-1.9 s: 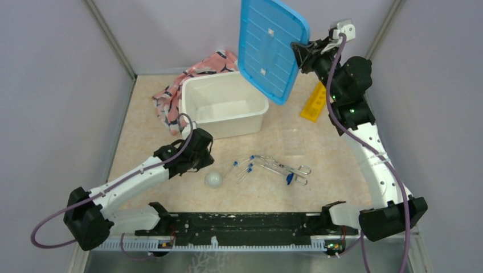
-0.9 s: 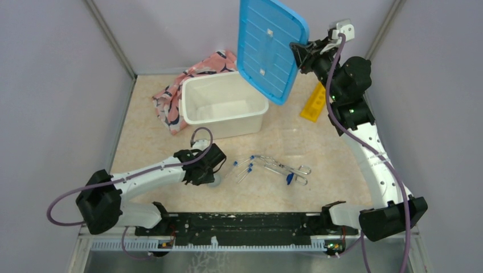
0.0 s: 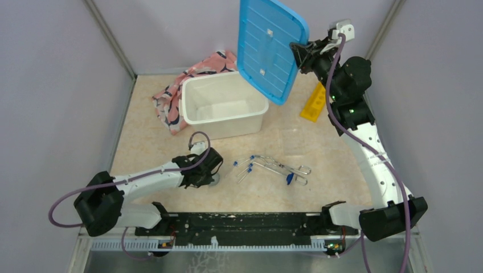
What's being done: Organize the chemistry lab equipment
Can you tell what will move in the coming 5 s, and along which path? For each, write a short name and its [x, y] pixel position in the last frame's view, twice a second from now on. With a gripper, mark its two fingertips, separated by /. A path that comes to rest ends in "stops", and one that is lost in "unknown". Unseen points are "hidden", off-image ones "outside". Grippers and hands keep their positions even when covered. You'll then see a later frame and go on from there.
blue plastic lid: [271, 47] [270, 47] [271, 46] [273, 44] [276, 41] [278, 39] [278, 41] [278, 43] [288, 44] [298, 45] [303, 46]
round glass flask: [213, 179] [213, 175] [213, 156] [217, 137] [222, 118] [225, 103] [224, 109] [222, 114] hidden hidden hidden
robot's left gripper: [207, 180]/[207, 180] [204, 179]/[204, 179] [204, 154]/[204, 154] [218, 100]/[218, 100] [209, 92]/[209, 92] [221, 103]/[221, 103] [221, 108]/[222, 108] [219, 107]/[222, 106] [236, 83]/[244, 85] [270, 130]/[273, 135] [275, 144]/[280, 164]
robot's right gripper: [291, 42]/[295, 41] [291, 43]/[295, 41] [291, 42]/[295, 41] [296, 30]/[300, 29] [300, 27]/[304, 26] [297, 32]/[301, 32] [296, 37]/[300, 36] [296, 37]/[300, 36] [307, 35]/[311, 35] [317, 40]/[321, 40] [325, 42]/[329, 42]

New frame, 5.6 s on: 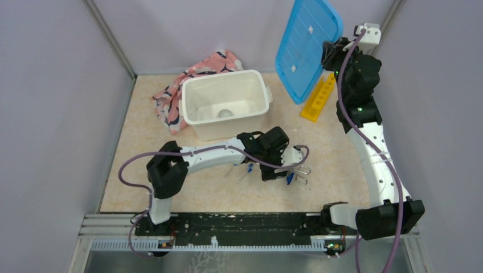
robot's left gripper: [273, 160]/[275, 179] [273, 163]/[273, 180] [275, 164]/[275, 177] [275, 168]/[275, 176] [276, 169]/[276, 174] [277, 165]/[277, 172] [276, 163]/[276, 175] [275, 167]/[275, 174] stops

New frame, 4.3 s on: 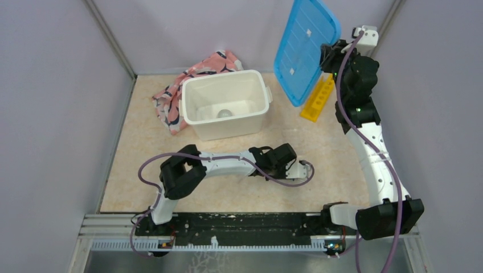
graduated cylinder with blue base: hidden hidden hidden hidden [258, 94] [238, 84] [239, 91] [241, 98] [242, 102] [242, 103] hidden
robot's left gripper: [275, 169]/[275, 175] [275, 170]/[275, 174] [276, 164]/[276, 168] [269, 142]/[270, 146] [249, 101]/[250, 105] [230, 85]/[232, 89] [230, 98]/[231, 102] [231, 108]/[232, 111] [232, 110]/[234, 115] [232, 110]/[235, 116] [237, 83]/[242, 94]

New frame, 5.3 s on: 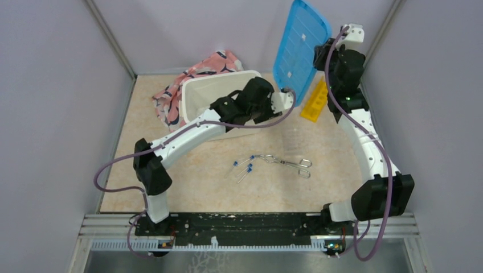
blue plastic lid: [301, 52] [310, 51] stops
robot's left gripper: [260, 100]/[265, 112] [261, 146]/[264, 159] [265, 158]/[267, 169] [269, 159]/[270, 168] [271, 160]/[272, 169] [277, 157]/[277, 167] [279, 162]/[279, 164] [279, 162]/[279, 164] [277, 162]/[277, 164] [279, 159]/[279, 161] [279, 153]/[279, 154]
robot's right gripper: [318, 46]/[321, 47] [329, 45]/[333, 46] stops

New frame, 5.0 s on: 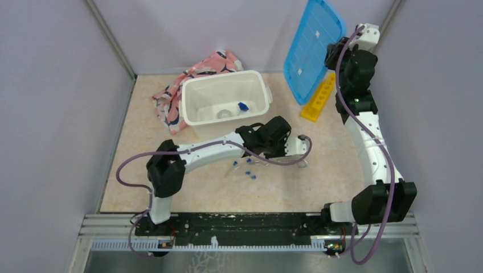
blue-capped test tube: [239, 176] [211, 209] [207, 230] [223, 220] [232, 215] stops
blue-capped test tube: [246, 180] [246, 195] stops
robot's left gripper: [279, 152]/[279, 152] [273, 153]/[273, 154] [269, 157]/[270, 164] [269, 158]/[270, 168] [270, 157]/[271, 167] [273, 156]/[273, 167] [277, 157]/[278, 166] [279, 164]/[279, 164] [279, 163]/[279, 163] [277, 163]/[277, 163] [273, 160]/[273, 160]

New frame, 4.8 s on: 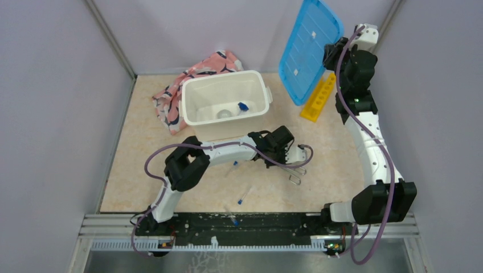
blue plastic lid: [310, 51] [310, 51] [309, 51] [309, 52] [309, 53] [306, 49] [303, 45] [295, 44] [282, 49] [274, 53] [272, 54]
robot's left gripper: [276, 162]/[276, 162] [266, 152]/[267, 157] [265, 147]/[266, 156] [266, 147]/[268, 158] [269, 148]/[271, 158] [268, 147]/[270, 157] [275, 116]/[280, 131] [250, 93]/[267, 109] [225, 78]/[247, 87] [210, 79]/[227, 77] [217, 81]/[228, 77]
robot's right gripper: [328, 45]/[331, 46] [327, 45]/[331, 46] [327, 45]/[331, 46] [327, 45]/[331, 46] [326, 47]/[330, 48] [326, 47]/[329, 48] [324, 42]/[327, 43] [319, 34]/[322, 35] [310, 39]/[312, 40] [305, 47]/[307, 48] [302, 48]/[304, 49]

